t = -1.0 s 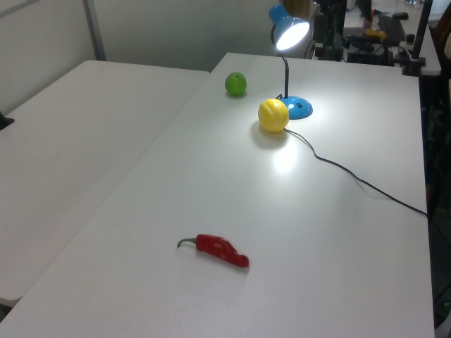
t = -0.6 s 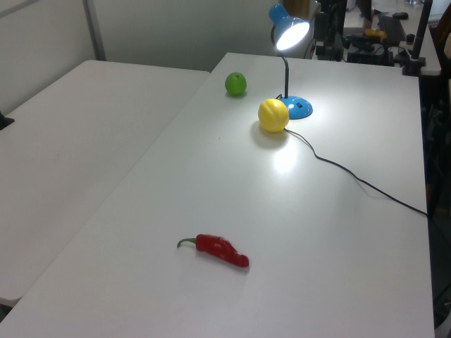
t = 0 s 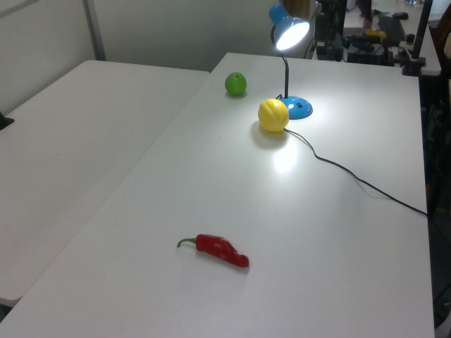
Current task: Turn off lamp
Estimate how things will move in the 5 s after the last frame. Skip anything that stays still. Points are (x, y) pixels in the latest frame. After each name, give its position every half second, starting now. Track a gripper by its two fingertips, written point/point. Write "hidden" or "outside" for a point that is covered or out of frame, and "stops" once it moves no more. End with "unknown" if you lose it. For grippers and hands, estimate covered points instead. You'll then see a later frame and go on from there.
gripper: (331, 40)/(322, 54) (330, 45)/(323, 55) (326, 53)/(326, 53) (322, 65)/(322, 65) (319, 92)/(319, 92) (311, 103)/(311, 103) (303, 106)/(303, 106) (302, 103)/(302, 103) (300, 105)/(300, 106) stops

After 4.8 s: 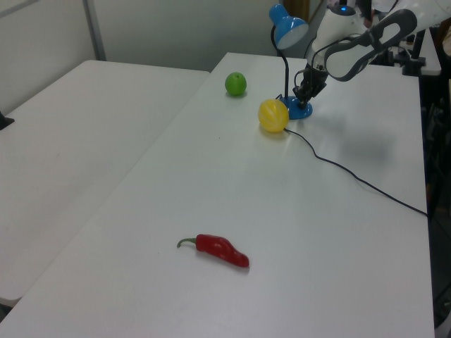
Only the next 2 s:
gripper: (301, 107)/(301, 107) (305, 110)/(305, 110) (304, 100)/(303, 101) (307, 80)/(307, 81) (324, 60)/(324, 61)

